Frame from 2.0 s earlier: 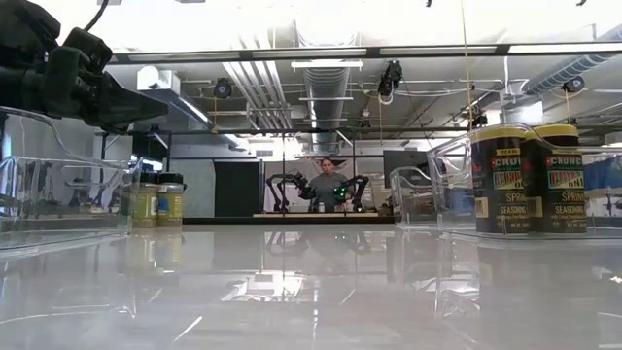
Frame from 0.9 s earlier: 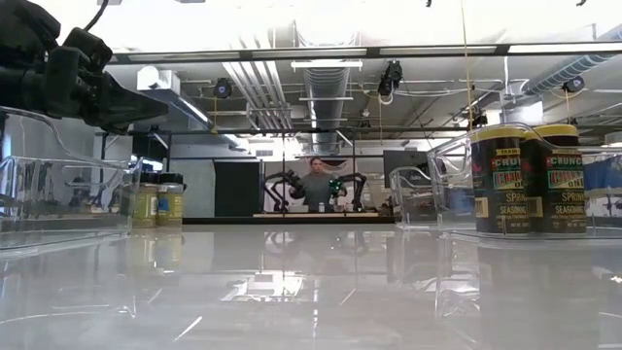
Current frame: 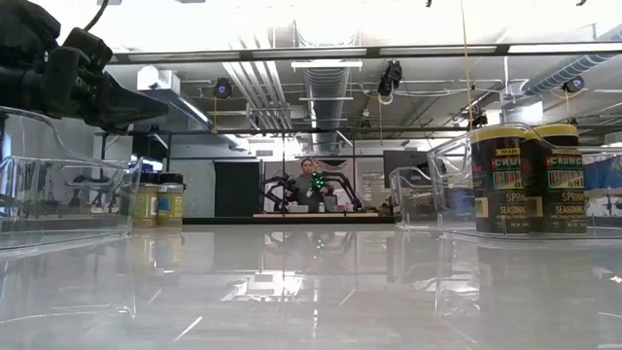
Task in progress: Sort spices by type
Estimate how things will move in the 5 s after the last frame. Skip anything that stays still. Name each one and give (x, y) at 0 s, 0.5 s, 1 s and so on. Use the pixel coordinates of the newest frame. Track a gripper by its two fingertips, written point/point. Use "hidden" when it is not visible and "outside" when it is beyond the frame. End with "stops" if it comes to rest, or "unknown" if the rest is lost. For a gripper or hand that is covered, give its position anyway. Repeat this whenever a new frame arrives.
robot's left gripper: (167, 110)/(167, 110) (167, 109)/(167, 109) (167, 109)/(167, 109) (167, 110)/(167, 110) (167, 110)/(167, 110) (167, 110)/(167, 110) (167, 109)/(167, 109) (167, 110)/(167, 110) (167, 110)/(167, 110) (167, 110)/(167, 110) (167, 96)/(167, 96)

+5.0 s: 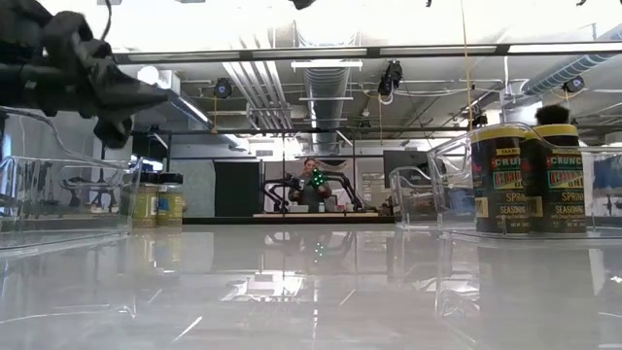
robot's left gripper: (167, 96)/(167, 96) outside outside outside outside outside outside outside outside outside outside

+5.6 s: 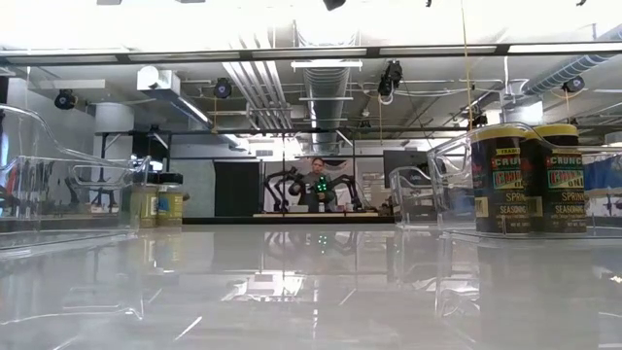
furikake jar with gold lid: hidden hidden hidden hidden hidden hidden hidden hidden (53, 134) (149, 157) (179, 163)
robot's left gripper: outside outside outside outside outside outside outside outside (68, 121)/outside (172, 144)/(142, 127) (183, 143)/(153, 123)
robot's right gripper: outside outside outside outside/(268, 11) outside/(268, 13) outside/(268, 13) outside/(268, 12) outside/(268, 12) (297, 17)/(291, 38) (403, 72)/(387, 89) (381, 46)/(367, 67)

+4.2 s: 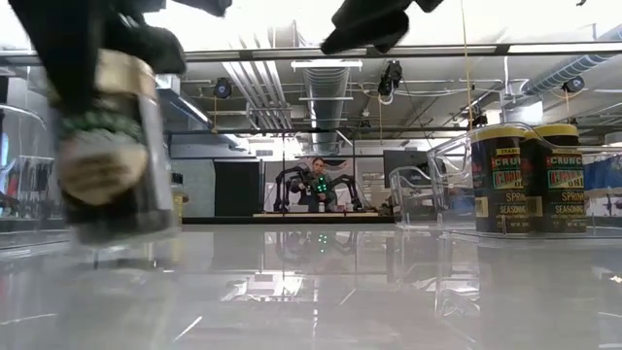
furikake jar with gold lid: (113, 150) (174, 162) (183, 163) (187, 168) (183, 169) (182, 169) (182, 169) (182, 169) (183, 168) stops
robot's left gripper: (127, 136)/(87, 112) (178, 143)/(146, 123) (187, 143)/(158, 123) (188, 105)/(156, 74) outside (138, 9)/outside (149, 9)/outside (149, 10)/outside (148, 11)/outside (151, 10)/outside (155, 7)/outside
robot's right gripper: (334, 29)/(325, 51) (400, 67)/(384, 85) (377, 41)/(363, 63) (363, 18)/(349, 45) outside/(243, 4) (188, 45)/(174, 69) (204, 82)/(174, 102) (211, 111)/(167, 120) (199, 94)/(154, 105) (212, 68)/(148, 91) (234, 97)/(164, 111)

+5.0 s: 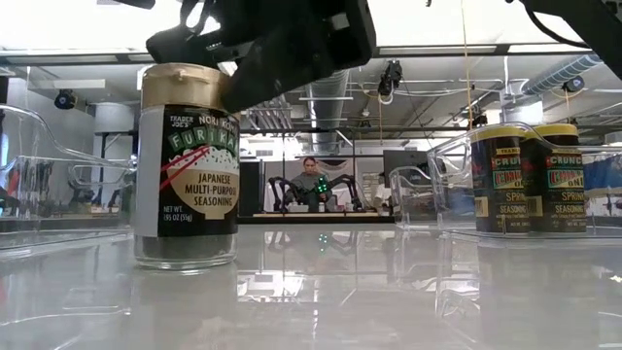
furikake jar with gold lid: (188, 166) (205, 159) (371, 66) hidden hidden hidden hidden hidden hidden hidden hidden
robot's left gripper: (155, 7)/outside (157, 4)/outside (152, 9)/outside (152, 10)/outside (163, 12)/outside outside outside outside outside stops
robot's right gripper: (234, 97)/(164, 111) (223, 101)/(172, 116) outside outside outside outside stops

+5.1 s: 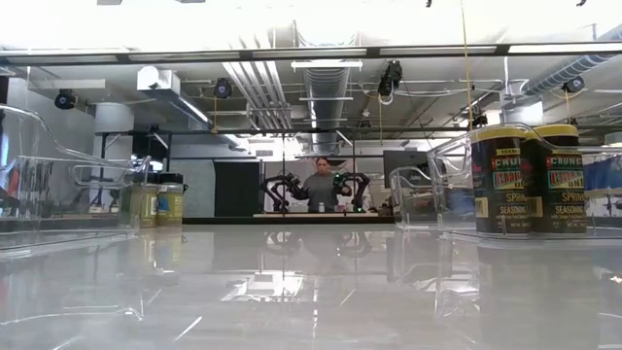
yellow spice jar with black lid: (169, 200) (169, 200) (169, 200) (169, 200) (169, 200) (169, 200) (169, 200) (173, 200) (173, 200) (199, 186) (254, 161)
robot's left gripper: outside outside outside (256, 76)/(272, 66) (210, 140)/(218, 146) (181, 157)/(168, 162) (177, 165)/(160, 170) (182, 173)/(166, 176) (180, 183)/(163, 184) (181, 179)/(172, 180) (246, 138)/(244, 133)
robot's right gripper: outside outside outside outside outside (387, 8)/(375, 15) (382, 6)/(374, 16) (383, 15)/(378, 28) (384, 19)/(380, 32) (385, 19)/(381, 31) (396, 20)/(388, 29)

